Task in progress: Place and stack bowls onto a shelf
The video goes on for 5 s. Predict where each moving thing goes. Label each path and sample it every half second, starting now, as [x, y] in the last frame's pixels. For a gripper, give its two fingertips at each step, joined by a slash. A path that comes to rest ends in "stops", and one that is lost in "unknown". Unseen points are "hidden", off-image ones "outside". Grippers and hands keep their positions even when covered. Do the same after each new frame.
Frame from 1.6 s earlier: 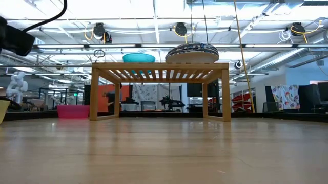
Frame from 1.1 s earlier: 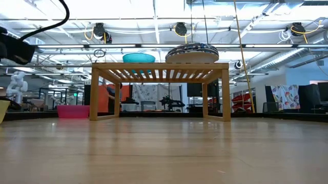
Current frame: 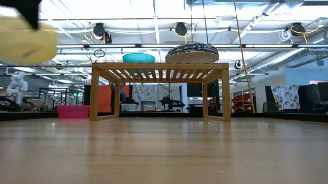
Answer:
yellow bowl: [24, 41] [71, 38] [118, 35] [137, 47] [136, 52] [137, 55] [137, 58] stops
robot's left gripper: [42, 28]/[42, 28] [101, 9]/[101, 9] [131, 23]/[131, 23] [144, 42]/[144, 42] [141, 47]/[141, 47] [143, 49]/[144, 48] [141, 34]/[142, 33] outside outside [77, 5]/outside [22, 14]/[29, 12]

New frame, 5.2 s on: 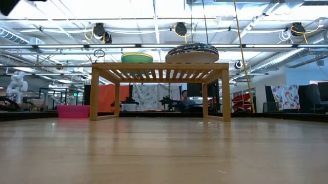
orange bowl: hidden hidden hidden hidden hidden hidden hidden hidden hidden [2, 52] [30, 49]
robot's left gripper: outside/[5, 16] outside outside outside outside outside outside outside outside outside [55, 23]/[55, 23]

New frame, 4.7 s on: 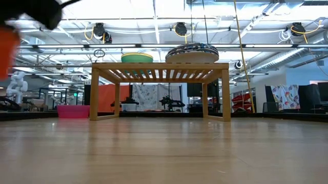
orange bowl: [2, 52] [49, 47] [96, 41] [134, 39] [136, 51] [138, 53] [140, 49] [138, 55] stops
robot's left gripper: outside [91, 13]/[91, 13] [113, 24]/[113, 24] [126, 46]/[126, 45] [128, 60]/[128, 60] [131, 59]/[133, 57] [132, 48]/[134, 46] [133, 46]/[134, 44] [121, 40]/[123, 39] [108, 39]/[111, 38] [93, 59]/[96, 60]

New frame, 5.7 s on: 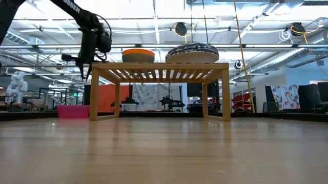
pink bowl: [74, 111] [74, 111] [74, 111] [74, 111] [74, 111] [73, 111] [72, 111] [70, 106] [71, 108] [70, 107] [67, 97]
robot's left gripper: [84, 82]/[87, 82] [83, 93]/[86, 94] [85, 100]/[88, 100] [86, 103]/[89, 103] [89, 106]/[92, 105] [88, 106]/[90, 106] [87, 106]/[89, 106] [86, 112]/[89, 112] [90, 112]/[90, 112] [90, 101]/[90, 101] [86, 89]/[86, 89]

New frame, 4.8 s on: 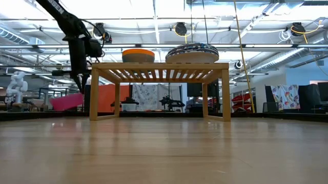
pink bowl: [67, 102] [68, 90] [69, 78] [76, 64] [94, 39] [118, 21] [134, 26] [137, 35] [135, 43] [135, 48] [136, 50]
robot's left gripper: [85, 94]/[85, 94] [84, 82]/[84, 82] [85, 69]/[85, 69] [87, 57]/[87, 57] [101, 28]/[101, 28] [122, 9]/[122, 9] [138, 15]/[138, 15] [141, 26]/[141, 26] [140, 32]/[140, 32] [140, 44]/[140, 44] [141, 44]/[142, 42]

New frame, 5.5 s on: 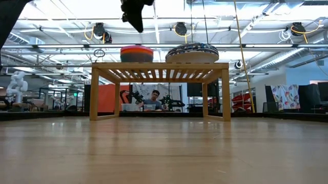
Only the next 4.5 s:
robot's left gripper: [141, 31]/[142, 29] outside outside outside outside outside outside outside outside outside

